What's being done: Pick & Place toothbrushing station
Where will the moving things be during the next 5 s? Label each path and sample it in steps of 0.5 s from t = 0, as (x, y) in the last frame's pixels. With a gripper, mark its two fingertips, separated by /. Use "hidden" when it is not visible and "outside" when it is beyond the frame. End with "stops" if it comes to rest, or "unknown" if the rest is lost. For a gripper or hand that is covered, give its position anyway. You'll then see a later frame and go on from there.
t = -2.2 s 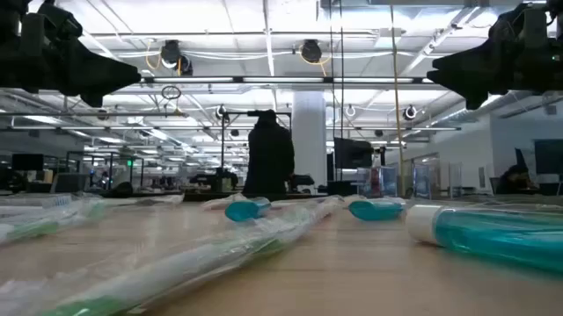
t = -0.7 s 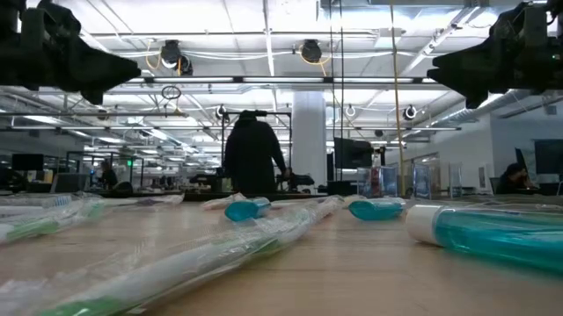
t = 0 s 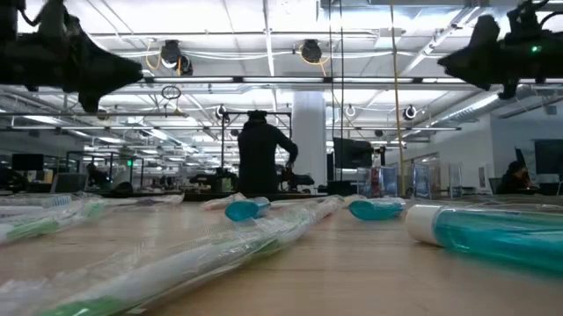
wrapped purple toothbrush: (143, 202) (143, 202) (143, 202) (145, 202) (177, 166) (230, 97) (252, 58) (261, 41) (261, 40) (261, 41) (266, 47)
robot's left gripper: (145, 78)/(144, 71) (155, 126)/(159, 121) (164, 177)/(171, 174) (159, 209)/(167, 207) (194, 183)/(194, 182) (268, 62)/(268, 62) (284, 30)/(284, 30) (285, 8)/(285, 7) stops
robot's right gripper: (437, 78)/(444, 84) (434, 74)/(442, 80) (424, 91)/(433, 97) (424, 94)/(433, 98) (427, 80)/(436, 85) (424, 79)/(433, 84) (380, 70)/(380, 80) (294, 51)/(295, 65) (273, 7)/(273, 31) (268, 17)/(268, 33) (268, 26)/(268, 31)

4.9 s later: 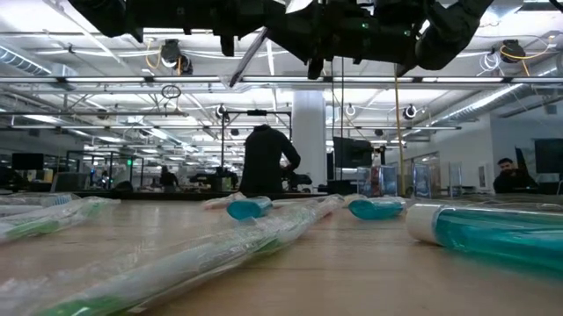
wrapped purple toothbrush: (259, 41) (294, 68) (328, 95) (362, 121) (375, 155) (374, 164) stops
small teal mouthwash bottle: (378, 209) (378, 209) (378, 209) (378, 209) (378, 209) (378, 209) (378, 209) (378, 209) (378, 208) (377, 200) (378, 166)
robot's left gripper: (284, 11)/(285, 8) (284, 16)/(285, 12) (274, 53)/(281, 45) (265, 82)/(274, 75) (263, 87)/(271, 81) (261, 91)/(270, 85) (262, 96)/(270, 87) (265, 93)/(272, 83) stops
robot's right gripper: (268, 25)/(268, 32) (269, 30)/(269, 34) (298, 69)/(299, 71) (361, 110)/(362, 110) (371, 137)/(373, 138) (363, 136)/(370, 136) (353, 104)/(348, 111) (409, 159)/(390, 164) (408, 207)/(390, 204) (406, 211)/(392, 209) (395, 205)/(389, 204)

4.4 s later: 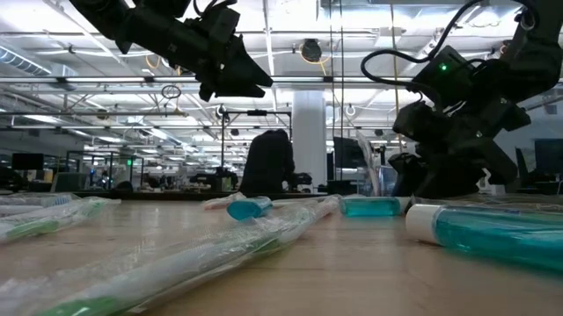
small teal mouthwash bottle: (376, 206) (378, 173) (379, 140) (387, 118) (415, 142) (412, 161) (408, 175) stops
robot's right gripper: (407, 210)/(391, 209) (398, 207)/(391, 206) (379, 171)/(373, 168) (403, 107)/(397, 102) (422, 129)/(413, 125) (426, 150)/(416, 147) (421, 154)/(409, 149) (410, 129)/(402, 121) (391, 111)/(391, 102) (407, 157)/(410, 160) (416, 197)/(420, 201)

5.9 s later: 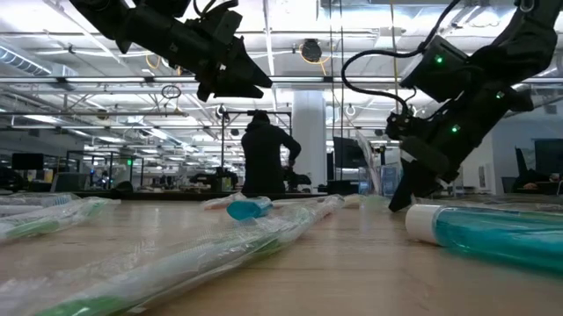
wrapped green toothbrush: (428, 205) (431, 161) (418, 93) (431, 109) (425, 115) (424, 142) (427, 154) (429, 161) stops
robot's left gripper: (264, 93)/(272, 84) (263, 94)/(271, 84) (263, 94)/(272, 84) (263, 94)/(272, 84) (266, 87)/(274, 77) (266, 87)/(274, 77) (264, 92)/(272, 82) (260, 100)/(268, 89) (259, 100)/(267, 87) (229, 135)/(241, 128) (115, 178)/(123, 172)
robot's right gripper: (406, 217)/(406, 217) (385, 150)/(386, 150) (391, 74)/(392, 74) (414, 90)/(415, 90) (406, 100)/(406, 100) (406, 124)/(407, 124) (410, 125)/(421, 124) (389, 74)/(399, 76) (342, 25)/(342, 35) (290, 62)/(290, 73) (269, 64)/(269, 76)

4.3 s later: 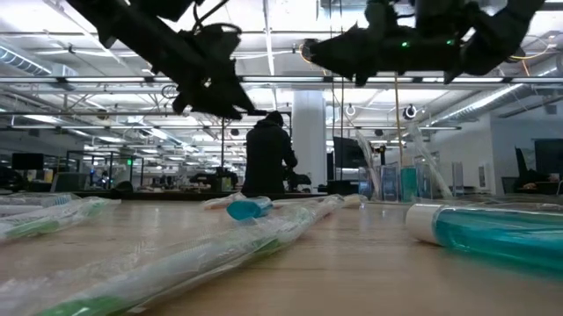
wrapped blue toothbrush: (26, 203) (26, 203) (26, 203) (26, 203) (33, 195) (82, 159) (194, 95) (261, 56) (263, 56) (278, 62) (308, 71)
robot's left gripper: (242, 117)/(254, 110) (182, 167)/(190, 163) (54, 184)/(67, 182) (37, 196)/(53, 197) (39, 214)/(46, 216) (168, 131)/(170, 130) (260, 16)/(261, 14) (281, 14)/(282, 13) (280, 20)/(282, 16) (273, 41)/(274, 39) (270, 49)/(272, 46)
robot's right gripper: (310, 52)/(311, 62) (270, 64)/(270, 77) (269, 65)/(269, 76) (269, 56)/(269, 67) (269, 63)/(269, 75) (269, 63)/(270, 75) (274, 29)/(269, 48) (269, 34)/(269, 52) (270, 31)/(270, 35) (269, 48)/(269, 50) (290, 74)/(290, 75)

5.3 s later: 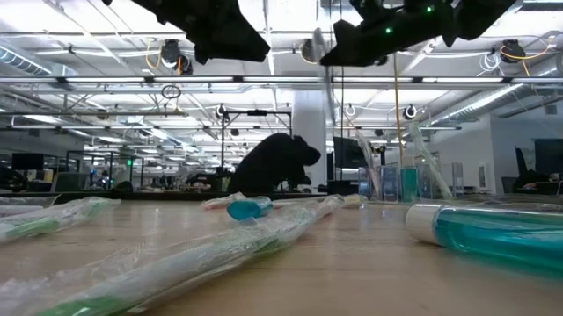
wrapped blue toothbrush: (325, 77) (350, 110) (374, 143) (381, 159) (379, 161) stops
robot's left gripper: (265, 58)/(270, 51) (265, 60)/(269, 52) (265, 60)/(269, 53) (265, 60)/(269, 53) (265, 60)/(269, 53) (263, 67)/(268, 61) (262, 106)/(269, 102) (240, 173)/(249, 172) (231, 192)/(240, 193) (225, 196)/(234, 196) (224, 207)/(233, 207)
robot's right gripper: (324, 65)/(325, 65) (357, 101)/(358, 101) (371, 128)/(373, 128) (382, 148)/(386, 147) (361, 123)/(373, 121) (336, 92)/(344, 94) (324, 68)/(330, 73) stops

